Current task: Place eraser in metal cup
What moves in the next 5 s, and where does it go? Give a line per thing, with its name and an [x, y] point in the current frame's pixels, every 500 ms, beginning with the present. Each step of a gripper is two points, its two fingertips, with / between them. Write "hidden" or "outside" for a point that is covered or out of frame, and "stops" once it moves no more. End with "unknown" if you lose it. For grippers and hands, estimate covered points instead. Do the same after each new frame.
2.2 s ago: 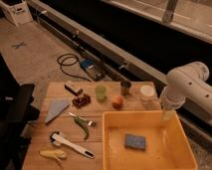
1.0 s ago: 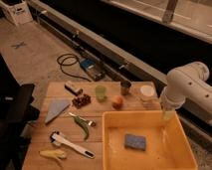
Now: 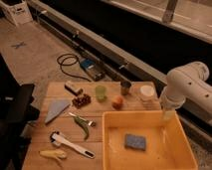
robot's right gripper: [164, 121]/[159, 101] [155, 102]/[150, 84] [137, 92]/[132, 74] [137, 92]/[132, 74] [127, 84]/[124, 67] [107, 80]/[106, 63] [92, 82]/[92, 65] [92, 81]/[93, 64] [88, 78]/[90, 62] [81, 85]/[84, 71] [74, 87]/[77, 73]

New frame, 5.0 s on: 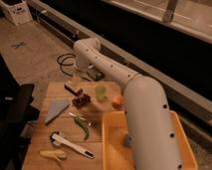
black and white eraser: [73, 88] [73, 88] [73, 88] [73, 88] [73, 88] [73, 88] [73, 88] [72, 86] [77, 78] [92, 72] [112, 71]
robot's right gripper: [74, 87]/[77, 73] [75, 86]/[78, 73] [69, 90]/[75, 80] [66, 92]/[73, 82] [67, 92]/[74, 81] [69, 93]/[77, 82] [73, 93]/[78, 87] [74, 87]/[75, 87] [79, 78]/[79, 77] [95, 73]/[96, 72] [116, 73]/[117, 72]

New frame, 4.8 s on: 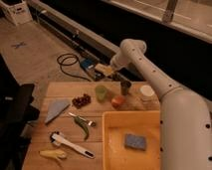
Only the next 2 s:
black and white eraser: [105, 70] [124, 72] [126, 73] [127, 73] [128, 78]
robot's right gripper: [107, 72]/[108, 71] [127, 76]/[128, 75] [128, 76]/[129, 76] [129, 77]/[130, 77] [129, 81]/[133, 79]

